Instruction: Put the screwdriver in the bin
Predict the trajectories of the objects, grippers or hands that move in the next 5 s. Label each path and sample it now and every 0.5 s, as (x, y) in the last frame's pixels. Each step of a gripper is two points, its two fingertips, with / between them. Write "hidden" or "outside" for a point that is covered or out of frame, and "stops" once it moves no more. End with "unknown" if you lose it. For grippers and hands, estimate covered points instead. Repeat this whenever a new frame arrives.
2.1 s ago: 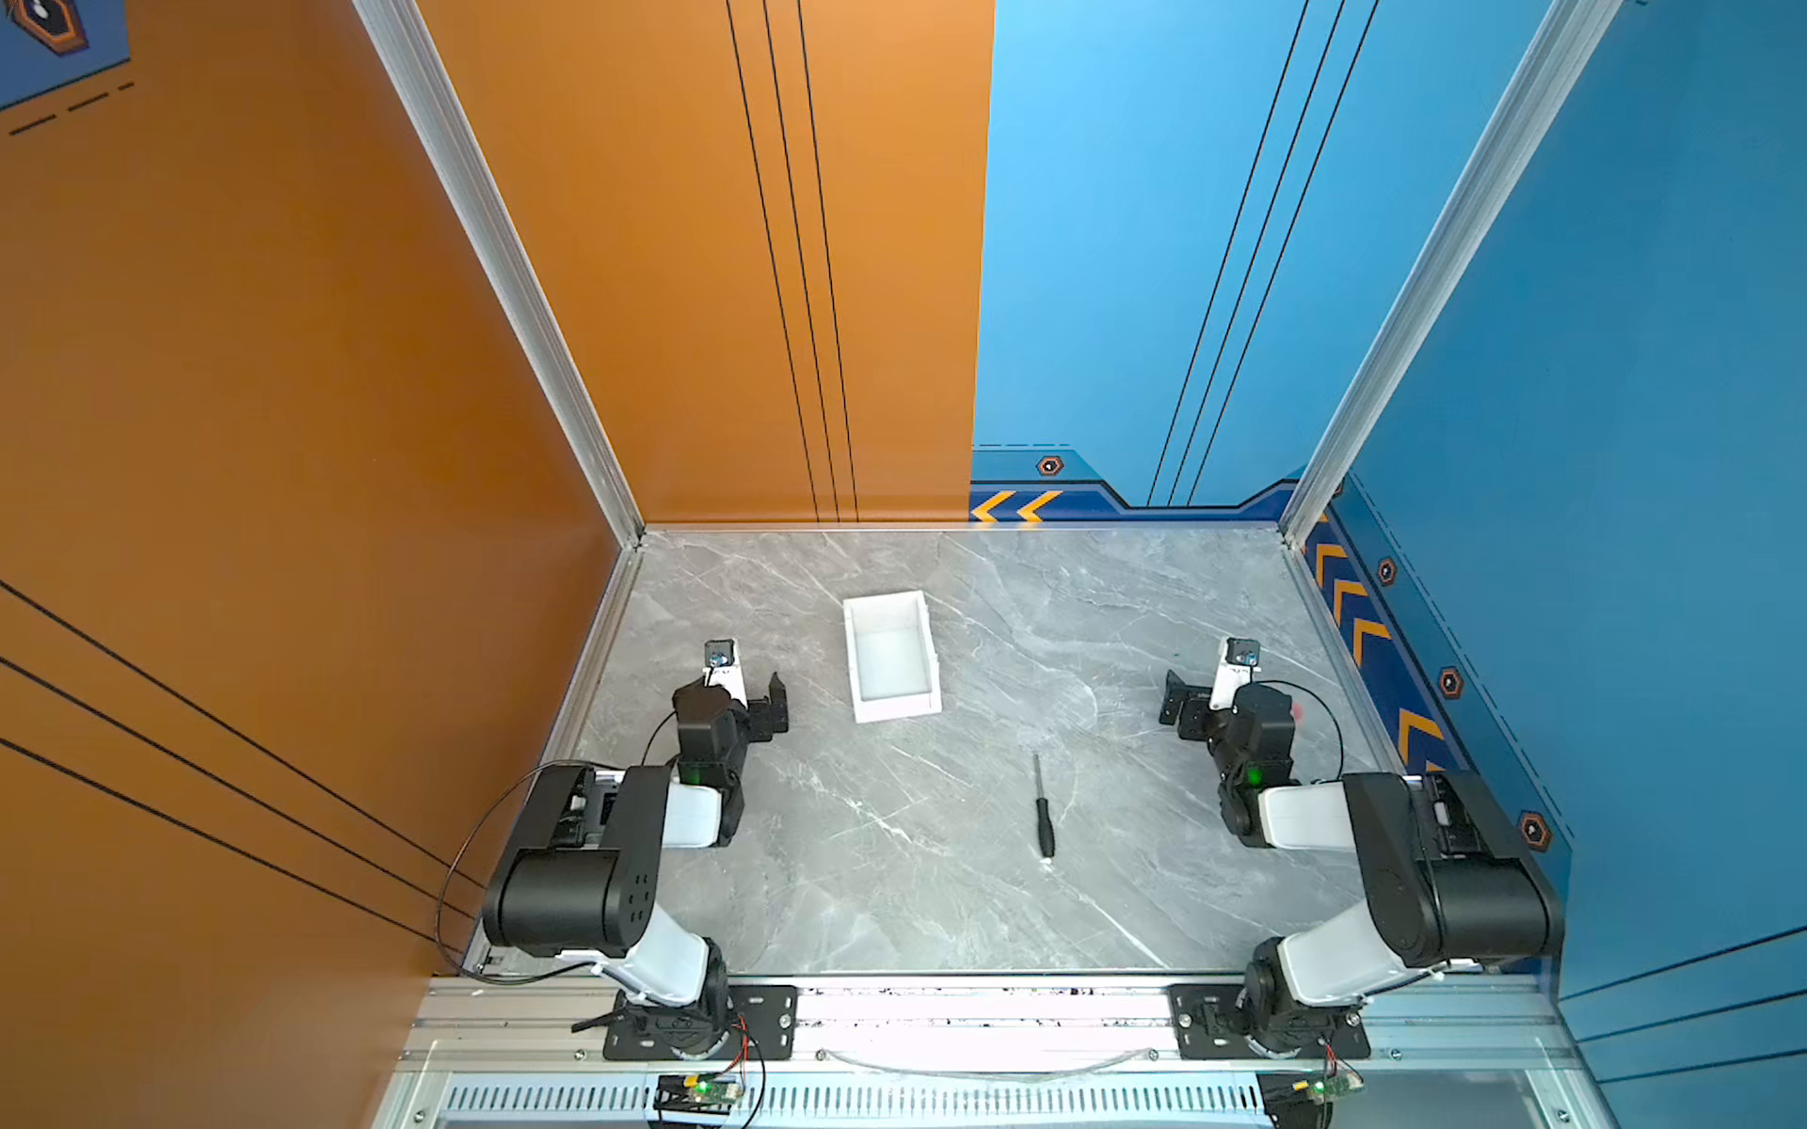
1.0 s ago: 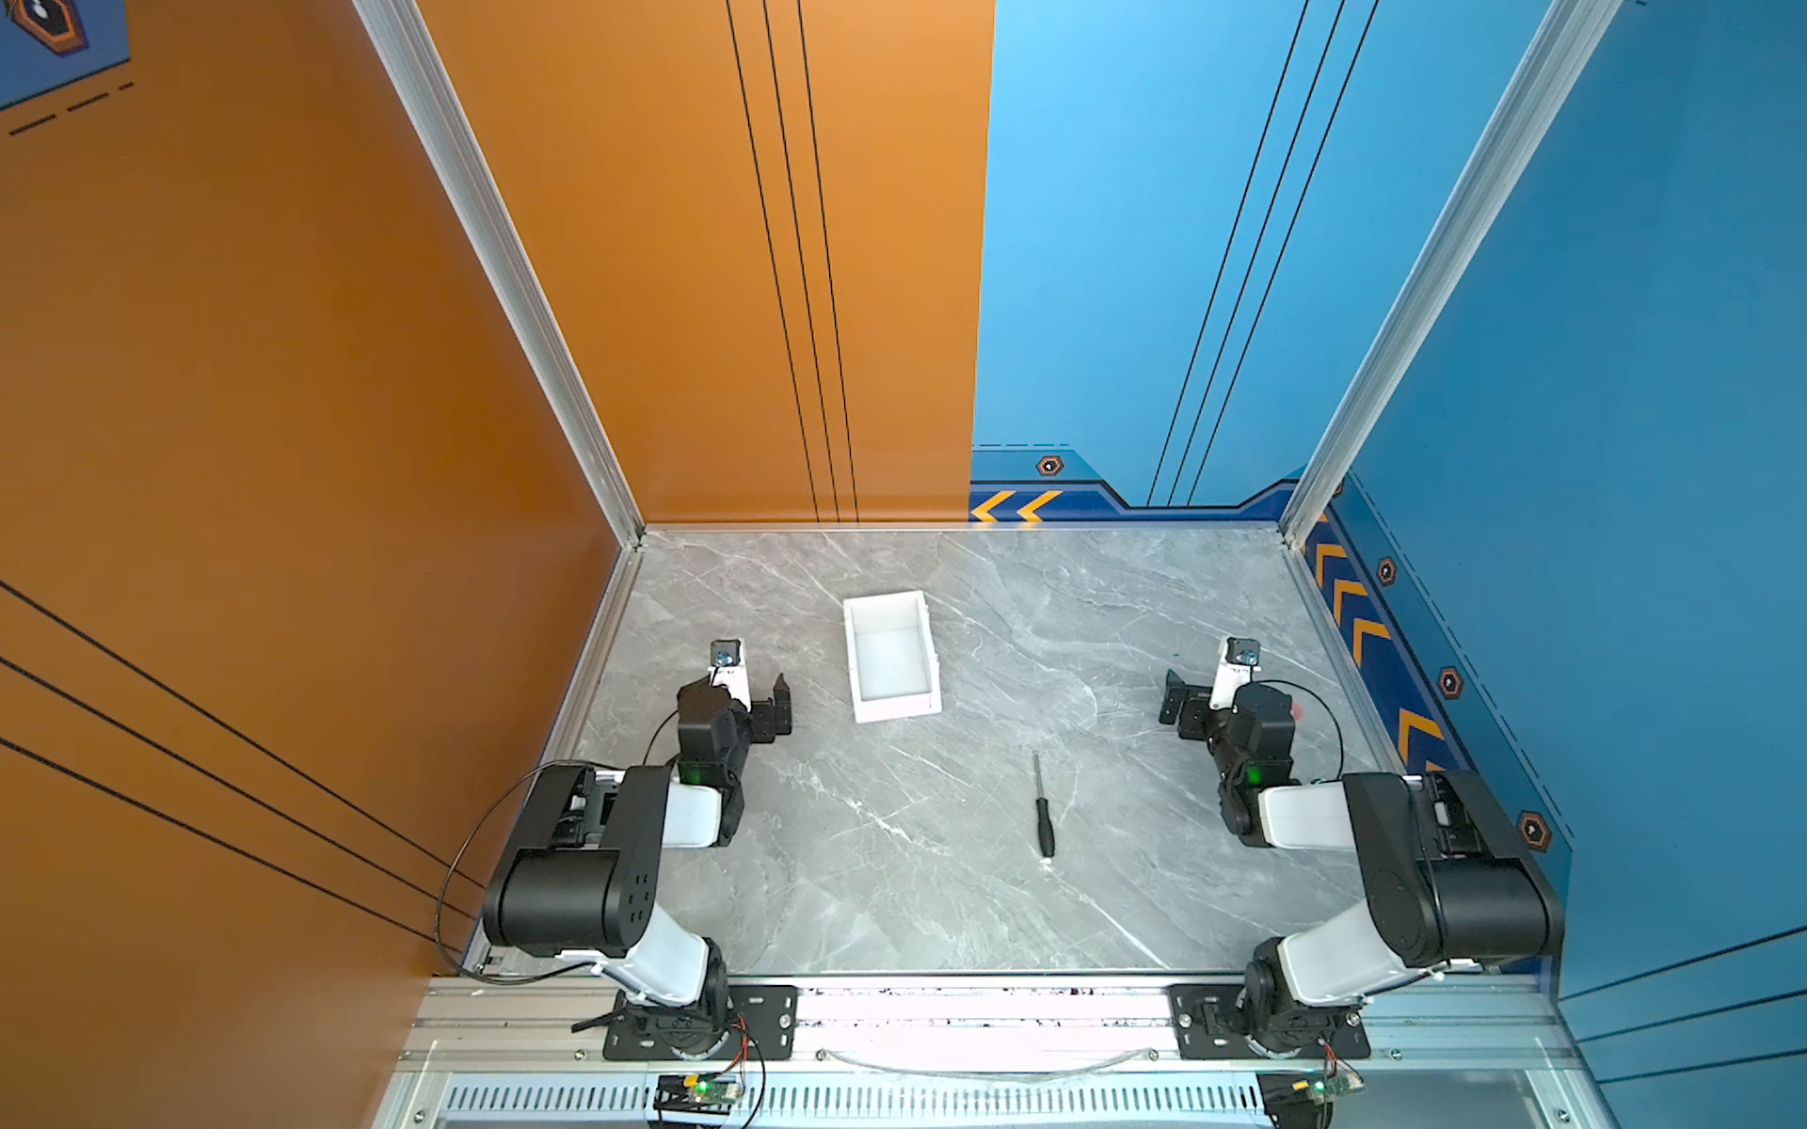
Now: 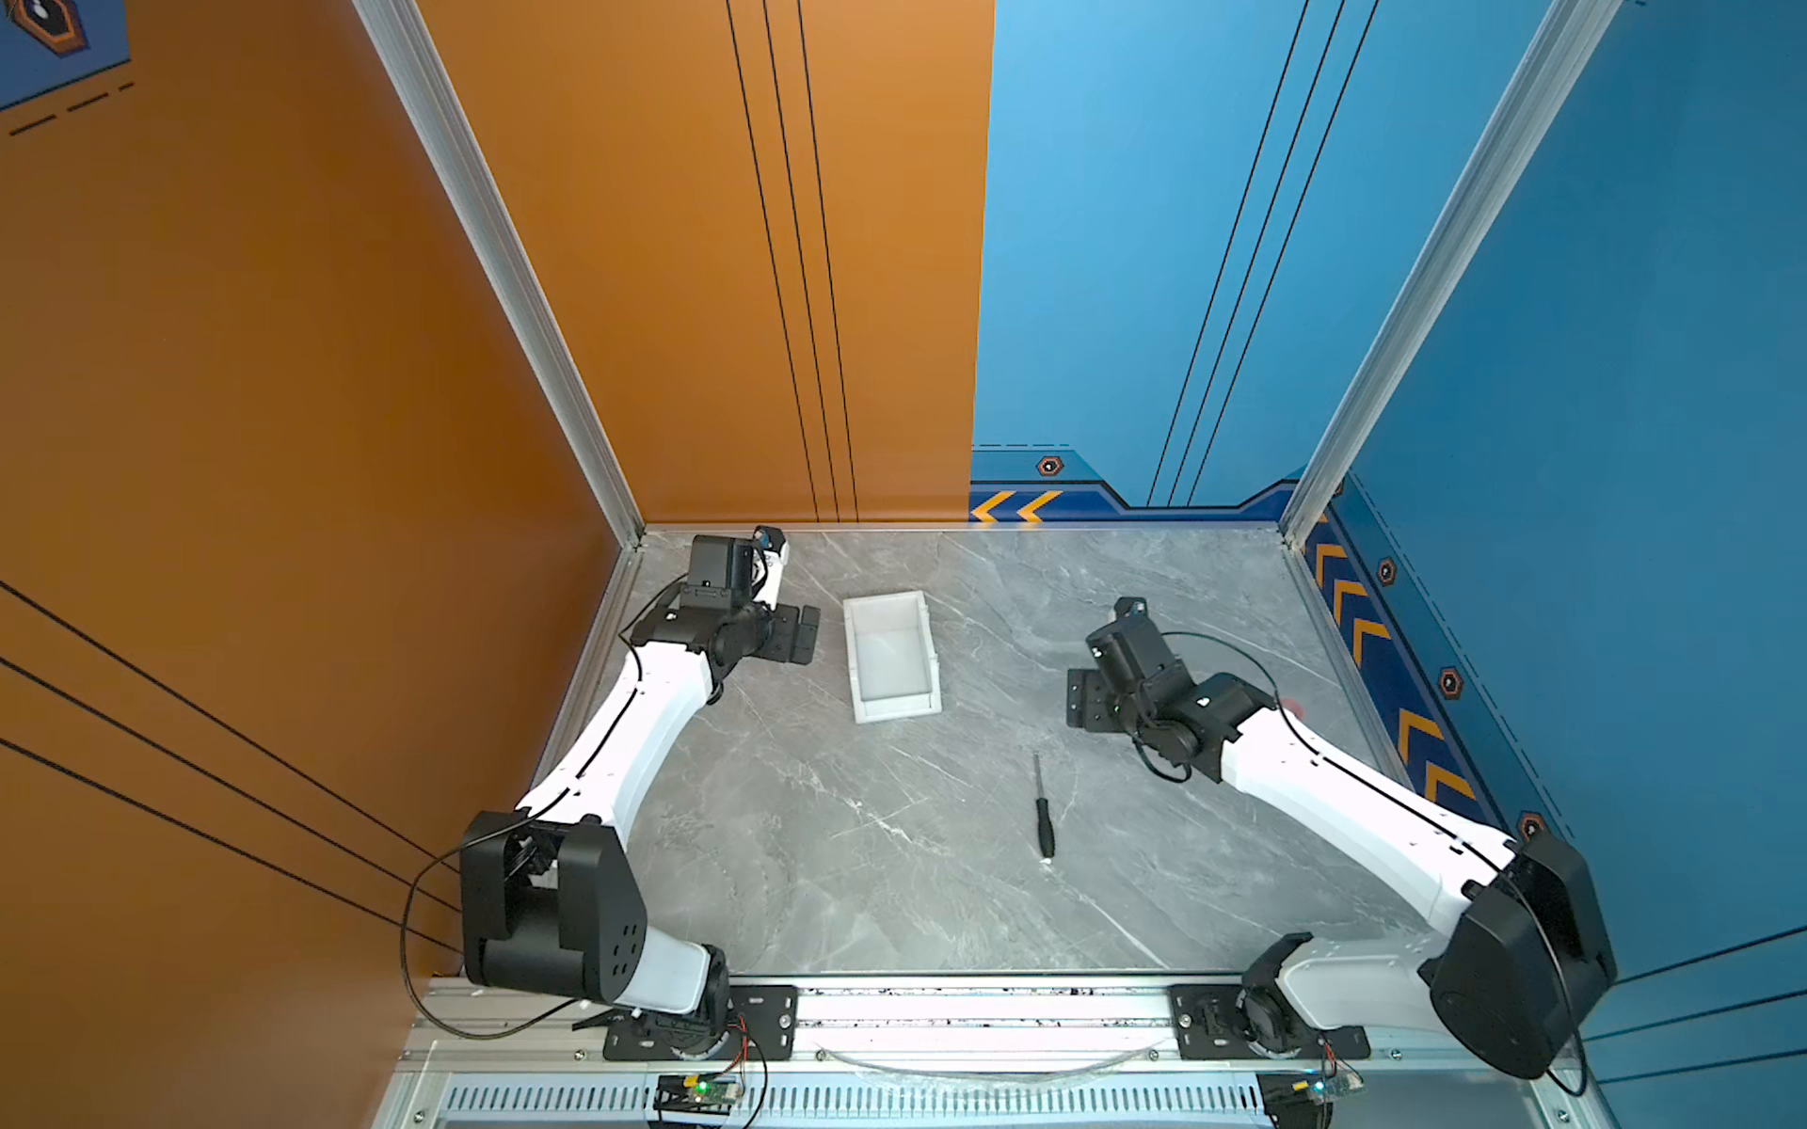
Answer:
left gripper: (740, 618)/(810, 621) (772, 650)/(839, 674) (801, 663)/(865, 697) (808, 668)/(870, 701) (801, 665)/(864, 695) (783, 662)/(849, 687) (758, 655)/(826, 670) (734, 645)/(802, 653) (724, 642)/(791, 648) stops
right gripper: (1076, 680)/(1146, 677) (1027, 799)/(1083, 794) (1025, 831)/(1069, 828) (1028, 832)/(1062, 830) (1033, 820)/(1053, 820) (1019, 771)/(1039, 771) (977, 704)/(997, 703) (921, 676)/(941, 672) (896, 670)/(916, 664) stops

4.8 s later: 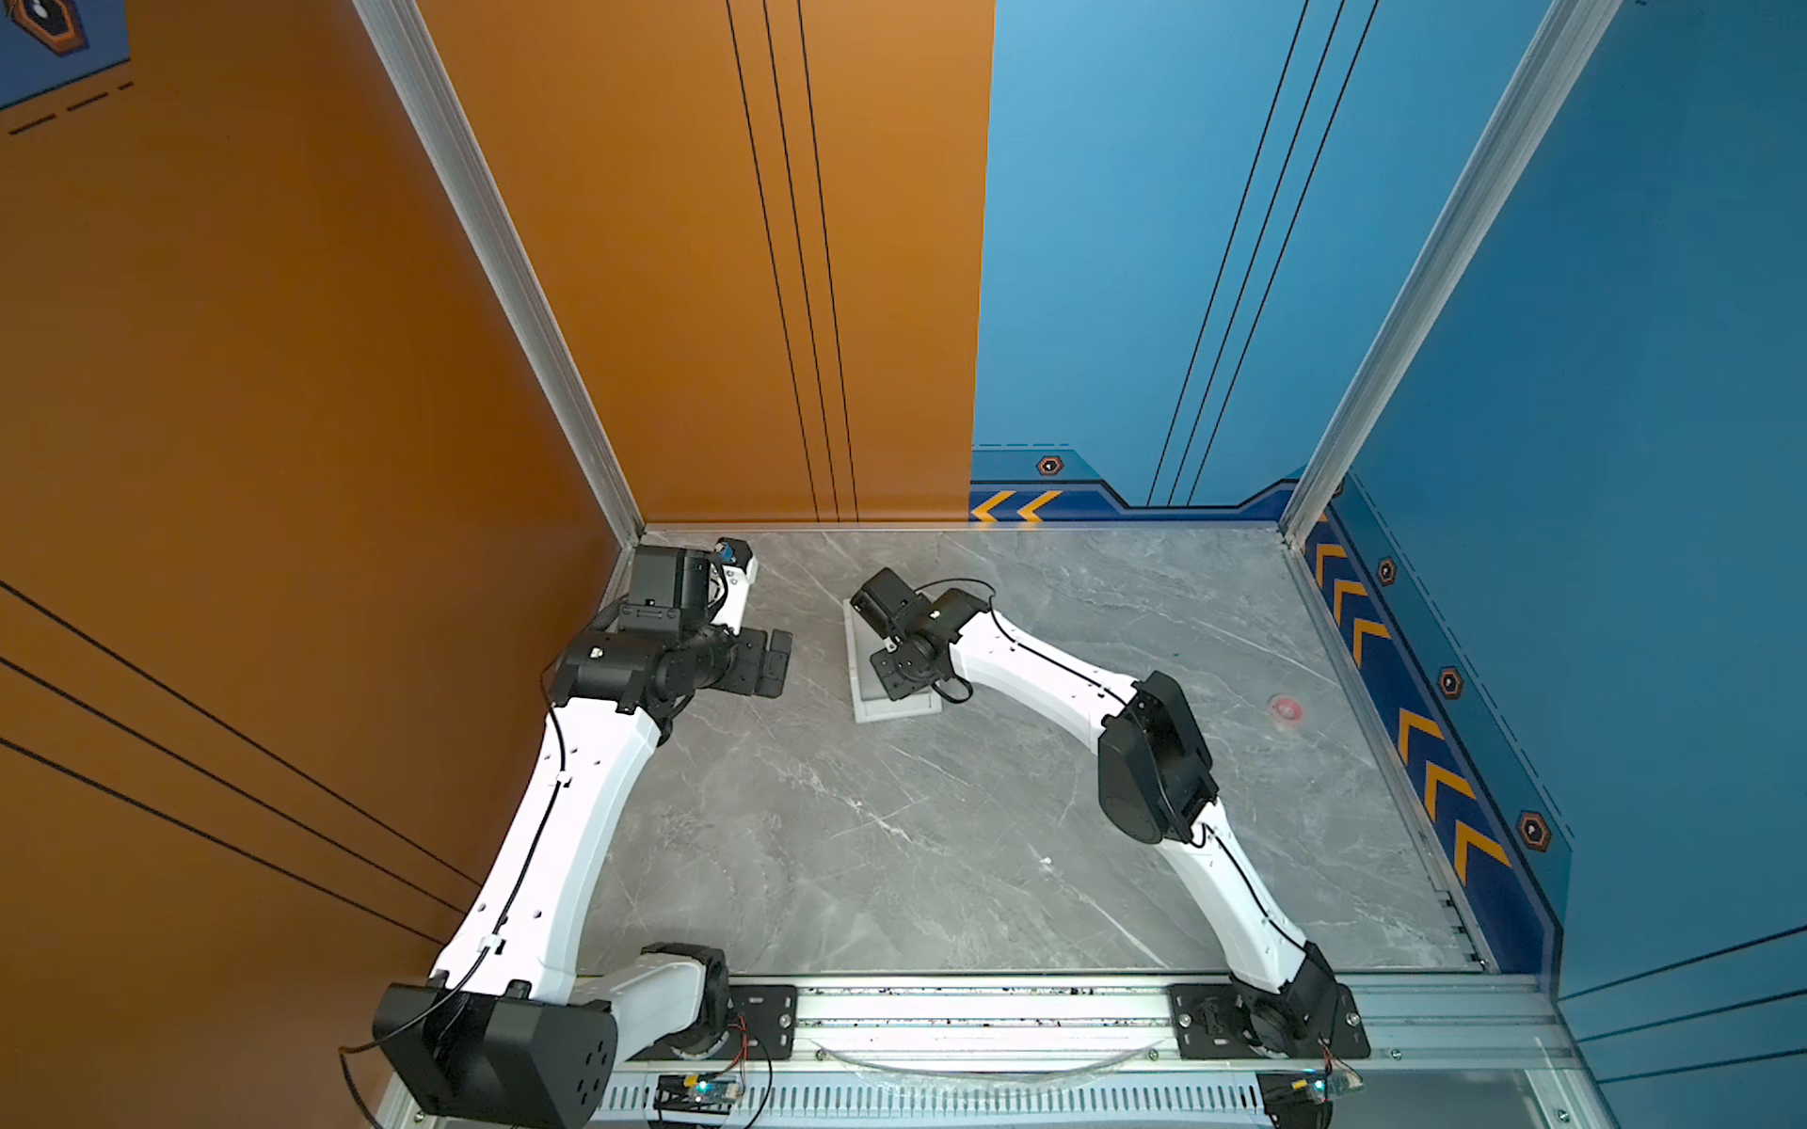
left gripper: (717, 641)/(785, 646) (717, 641)/(785, 644) (717, 641)/(785, 644) (717, 641)/(785, 644) (717, 641)/(785, 644) (717, 641)/(785, 644) (714, 641)/(783, 644) (709, 657)/(779, 660) (706, 687)/(779, 688) (697, 661)/(768, 661) (703, 683)/(776, 680)
right gripper: (887, 677)/(906, 669) (887, 683)/(903, 672) (887, 683)/(903, 672) (884, 683)/(907, 669) (881, 686)/(912, 669) (877, 652)/(912, 637) (909, 600)/(961, 586) (1016, 627)/(1086, 619) (1131, 671)/(1204, 675) (1191, 672)/(1262, 683) (1206, 691)/(1276, 711)

